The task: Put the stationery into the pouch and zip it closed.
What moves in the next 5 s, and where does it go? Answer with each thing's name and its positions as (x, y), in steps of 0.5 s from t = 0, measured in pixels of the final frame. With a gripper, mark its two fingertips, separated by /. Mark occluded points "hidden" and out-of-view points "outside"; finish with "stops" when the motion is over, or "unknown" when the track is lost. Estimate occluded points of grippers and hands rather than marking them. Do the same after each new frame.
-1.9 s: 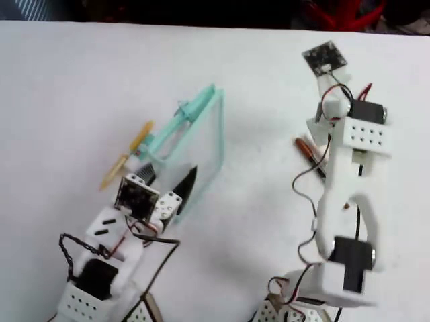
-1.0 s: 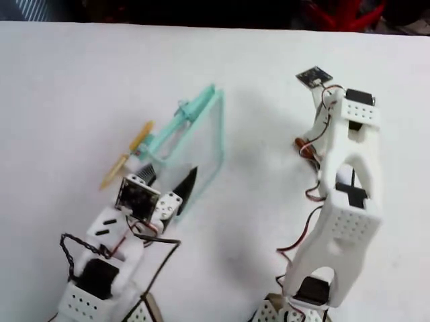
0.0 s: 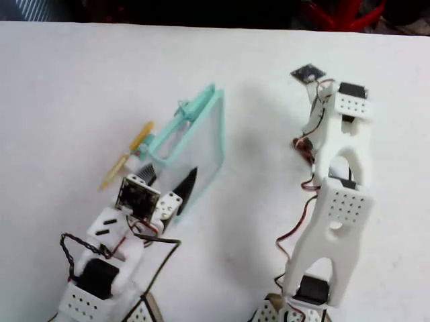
white pen: (329, 164) (335, 154) hidden (302, 105) (290, 123) (205, 114) (188, 117) (172, 121) hidden hidden hidden
right gripper: (312, 148)/(322, 142) (315, 131)/(326, 125) (314, 98)/(329, 91) (280, 88)/(296, 83) (271, 95)/(288, 87) (180, 95)/(198, 79) (164, 102)/(179, 87) (148, 109)/(161, 95) (157, 107)/(175, 90) (183, 101)/(210, 77) (234, 120)/(264, 98)

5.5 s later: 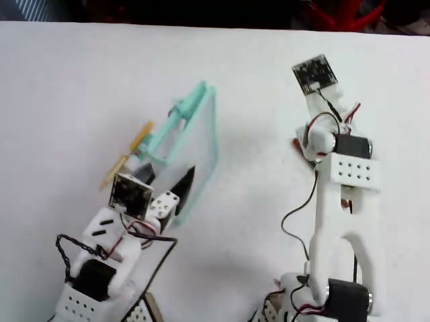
clear pouch with teal trim: (184, 150) (185, 150) (185, 150) (185, 150) (186, 149) (185, 145) (182, 144) (179, 144) (138, 134) (139, 134) (144, 136)
left gripper: (158, 155)/(195, 165) (158, 155)/(196, 165) (159, 156)/(197, 166) (159, 156)/(196, 165) (160, 156)/(194, 165) (160, 156)/(190, 164) (160, 155)/(185, 162) (159, 155)/(180, 160) (121, 144)/(142, 142) (121, 144)/(146, 142) (124, 145)/(152, 144)
right gripper: (302, 156)/(329, 144) (297, 163)/(325, 150) (293, 170)/(320, 157) (292, 173)/(318, 160) (292, 174)/(319, 161) (294, 175)/(320, 162) (295, 175)/(321, 162) (297, 173)/(324, 160) (298, 164)/(322, 152) (301, 160)/(318, 149) (300, 151)/(313, 142)

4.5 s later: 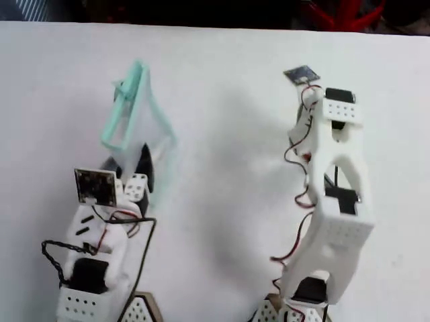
clear pouch with teal trim: (139, 134) (144, 136) (149, 138) (167, 146) stops
red and black pen: (322, 173) (320, 167) (318, 162) hidden (163, 93) (138, 98) (147, 109) (171, 116) hidden hidden hidden
left gripper: (121, 144)/(146, 142) (124, 145)/(152, 144) (128, 146)/(159, 146) (155, 152)/(183, 159) (155, 152)/(181, 159) (155, 152)/(181, 159) (154, 152)/(181, 159) (153, 151)/(179, 159) (149, 150)/(176, 157) stops
right gripper: (301, 160)/(318, 149) (300, 151)/(313, 142) (300, 141)/(308, 135) (228, 83)/(243, 75) (140, 76)/(159, 61) (118, 84)/(132, 73) (129, 98)/(143, 88) (154, 110)/(170, 99) (146, 134)/(173, 111) (164, 111)/(198, 89) (176, 117)/(204, 101)

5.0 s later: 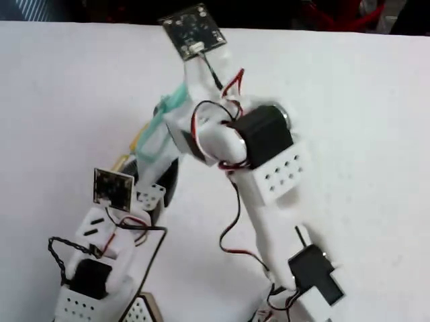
clear pouch with teal trim: (165, 144) (165, 146) (169, 147) (196, 123) (218, 125) (224, 127) (230, 129) stops
teal and white glue stick: (141, 152) (141, 152) (141, 152) (141, 152) (141, 152) hidden hidden (141, 152) (141, 152) (137, 137) (129, 94)
left gripper: (149, 150)/(178, 157) (150, 151)/(179, 159) (154, 152)/(187, 166) (149, 159)/(191, 172) (105, 138)/(153, 144) (112, 145)/(146, 156) (120, 152)/(140, 169) (125, 149)/(143, 165) (131, 148)/(145, 158) (128, 133)/(141, 141) (117, 94)/(135, 100)
right gripper: (176, 117)/(204, 101) (164, 132)/(178, 122) (169, 137)/(177, 131) (204, 110)/(212, 107) (229, 106)/(237, 103) (231, 106)/(239, 104) (233, 107)/(241, 104) (233, 107)/(241, 104) (233, 107)/(241, 104) (233, 107)/(241, 104) (232, 110)/(240, 108)

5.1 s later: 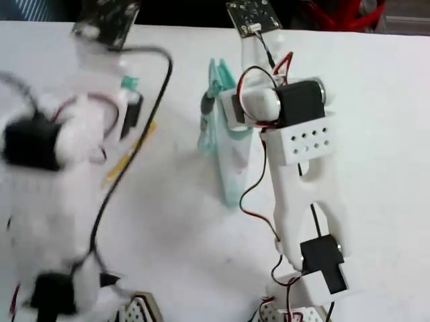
clear pouch with teal trim: (228, 132) (229, 133) (229, 137) (230, 137) (228, 137) (226, 137) (192, 156) (157, 176) (150, 180) (150, 180) (167, 180)
white pen: hidden hidden hidden hidden hidden hidden hidden (176, 178) (176, 178) (176, 178) (192, 180)
red and black pen: hidden hidden hidden hidden hidden hidden hidden (169, 176) (169, 176) (169, 176) (185, 177)
teal and white glue stick: (128, 85) (168, 92) (197, 82) (226, 83) hidden hidden hidden (168, 164) (168, 164) (168, 164) (184, 166)
left gripper: (114, 85)/(134, 91) (159, 87)/(181, 94) (186, 76)/(209, 81) (217, 81)/(239, 86) (225, 88)/(248, 95) (234, 95)/(257, 103) (159, 89)/(184, 94) (85, 84)/(111, 85) (17, 138)/(40, 136) (49, 172)/(63, 169) (75, 178)/(87, 178)
right gripper: (232, 111)/(240, 109) (233, 113)/(242, 110) (250, 113)/(267, 108) (293, 102)/(320, 96) (301, 102)/(329, 98) (309, 101)/(337, 101) (297, 108)/(325, 106) (285, 115)/(312, 110) (269, 131)/(297, 124) (268, 134)/(295, 127) (265, 139)/(292, 132)

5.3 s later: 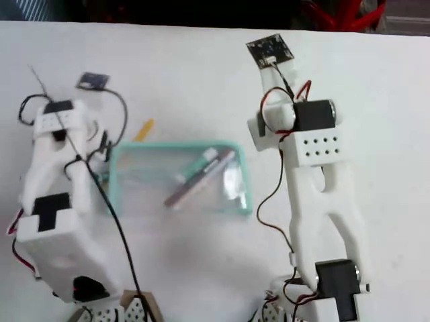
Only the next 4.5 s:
red and black pen: (198, 178) (206, 180) hidden hidden hidden (206, 180) (206, 180) (206, 180) (204, 181) (202, 183)
left gripper: (91, 177)/(102, 180) (97, 154)/(110, 159) outside outside outside outside outside (5, 199)/(17, 193) (12, 201)/(24, 195) outside
right gripper: (263, 142)/(290, 135) (257, 160)/(282, 149) (167, 195)/(179, 174) (144, 196)/(156, 176) (121, 196)/(133, 177) (104, 193)/(117, 174) (110, 188)/(121, 172) (113, 184)/(119, 174) (105, 192)/(110, 184) (86, 214)/(90, 206)

